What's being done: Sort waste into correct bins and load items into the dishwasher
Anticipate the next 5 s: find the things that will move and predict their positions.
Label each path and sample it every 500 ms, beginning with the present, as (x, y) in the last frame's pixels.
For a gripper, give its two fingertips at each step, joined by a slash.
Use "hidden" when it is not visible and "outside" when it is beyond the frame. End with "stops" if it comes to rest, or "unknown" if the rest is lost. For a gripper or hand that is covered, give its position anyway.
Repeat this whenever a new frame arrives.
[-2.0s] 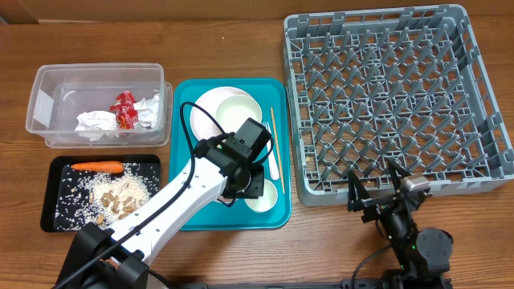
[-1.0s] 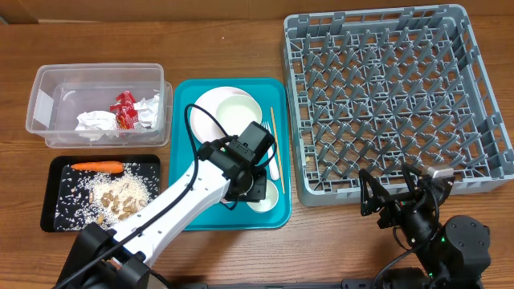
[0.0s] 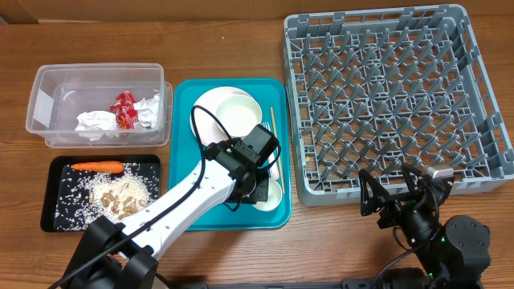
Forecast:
white cup: (266, 194) (249, 158) (237, 135) (241, 128) (250, 122) (263, 129) (288, 149) (288, 149) (293, 155) (297, 160) (299, 161)
robot's left gripper: (250, 195)/(250, 195) (241, 175)/(241, 175) (210, 131)/(210, 131) (238, 122)/(238, 122) (225, 110)/(225, 110) (246, 117)/(246, 117) (274, 136)/(274, 136) (274, 136)/(274, 136) (280, 141)/(281, 142) (286, 146)/(286, 147) (288, 147)/(288, 148)
robot's right gripper: (361, 172)/(401, 165) (356, 176)/(395, 166) (352, 180)/(390, 168) (329, 200)/(355, 172) (316, 187)/(317, 153) (319, 189)/(310, 158) (319, 184)/(312, 154) (319, 181)/(314, 144) (312, 188)/(306, 144) stops

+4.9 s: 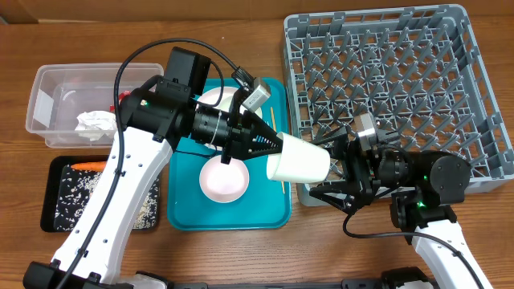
white cup: (298, 160) (303, 164) (303, 162) (303, 160) (304, 150) (309, 124) (353, 75) (384, 69) (408, 93) (412, 116) (410, 137)
robot's left gripper: (287, 146)/(287, 146) (293, 151)/(293, 151) (293, 150)/(293, 150) (291, 144)/(294, 156) (270, 127)/(276, 140) (249, 125)/(262, 139) (241, 125)/(262, 143) stops
robot's right gripper: (311, 188)/(305, 145) (310, 186)/(305, 147) (310, 182)/(306, 152) (310, 178)/(306, 149) (309, 174)/(306, 147) (313, 142)/(316, 122) (352, 89)/(359, 85) (377, 80)/(395, 86) (396, 106)/(419, 117) (407, 125)/(436, 136) (401, 136)/(429, 147)

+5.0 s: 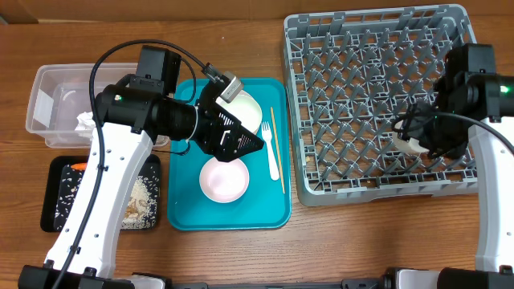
white cup: (410, 137) (404, 153) (401, 155) (398, 157) (396, 153) (394, 149) (391, 145) (389, 145) (386, 144) stops
robot's right gripper: (401, 136)/(429, 147) (395, 151)/(422, 161) (389, 160)/(415, 169) (389, 154)/(415, 163) (389, 140)/(414, 149) (389, 142)/(414, 152) (384, 144)/(408, 153) (378, 143)/(412, 155) (376, 123)/(415, 139) (368, 131)/(403, 150) (352, 139)/(385, 152)

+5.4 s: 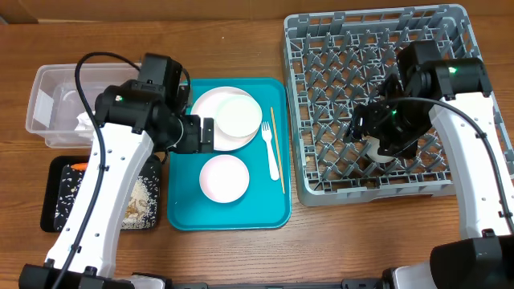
robot's left gripper: (167, 145)/(210, 143) (173, 185)/(206, 180) (190, 179)/(200, 178) (202, 179)/(210, 178) (197, 182)/(207, 181) (194, 182)/(205, 181) (187, 177)/(201, 176) (188, 178)/(201, 177) (192, 185)/(199, 185) (196, 184)/(196, 184) (196, 180)/(196, 180)

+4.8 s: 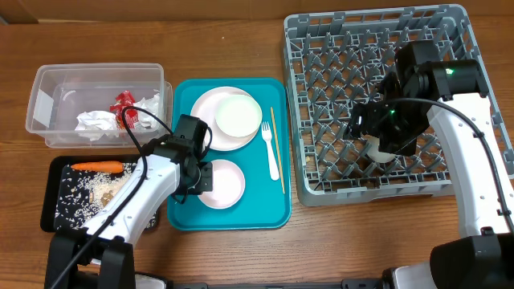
small pink bowl: (220, 184) (244, 157) (265, 140) (281, 127) (288, 126) (293, 125) (298, 126) (299, 122) (303, 124) (302, 125) (300, 129)
robot's left gripper: (196, 186)/(196, 186) (205, 143)/(205, 143) (240, 140)/(240, 140) (261, 124)/(261, 124) (265, 123)/(265, 123) (272, 122)/(272, 122) (277, 122)/(277, 122) (277, 116)/(277, 116) (280, 118)/(281, 118) (279, 117)/(280, 117) (274, 115)/(286, 117)
robot's right gripper: (344, 138)/(379, 148) (341, 134)/(377, 145) (337, 133)/(371, 145) (329, 138)/(360, 145) (316, 141)/(339, 140) (312, 134)/(327, 125) (310, 126)/(323, 118) (311, 125)/(322, 120) stops

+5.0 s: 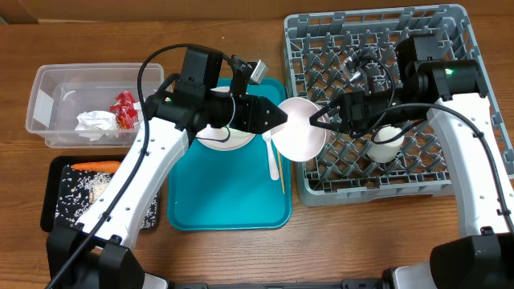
small pink bowl: (300, 129) (300, 130) (303, 122) (320, 90) (351, 58) (397, 37) (389, 45) (385, 57) hidden hidden hidden
robot's left gripper: (274, 115)/(286, 117) (273, 115)/(287, 117) (256, 105)/(267, 105) (252, 112)/(263, 111) (236, 124)/(251, 122) (229, 126)/(245, 125) (226, 128)/(241, 127) (224, 131)/(240, 130) (224, 131)/(240, 130) (221, 131)/(237, 131) (207, 126)/(226, 123)
robot's right gripper: (313, 123)/(321, 121) (313, 123)/(322, 121) (314, 116)/(323, 113) (319, 96)/(331, 91) (355, 56)/(374, 52) (388, 48)/(410, 45) (371, 53)/(389, 45) (368, 65)/(385, 56) (355, 70)/(380, 57) (323, 77)/(353, 60) (309, 97)/(343, 89)

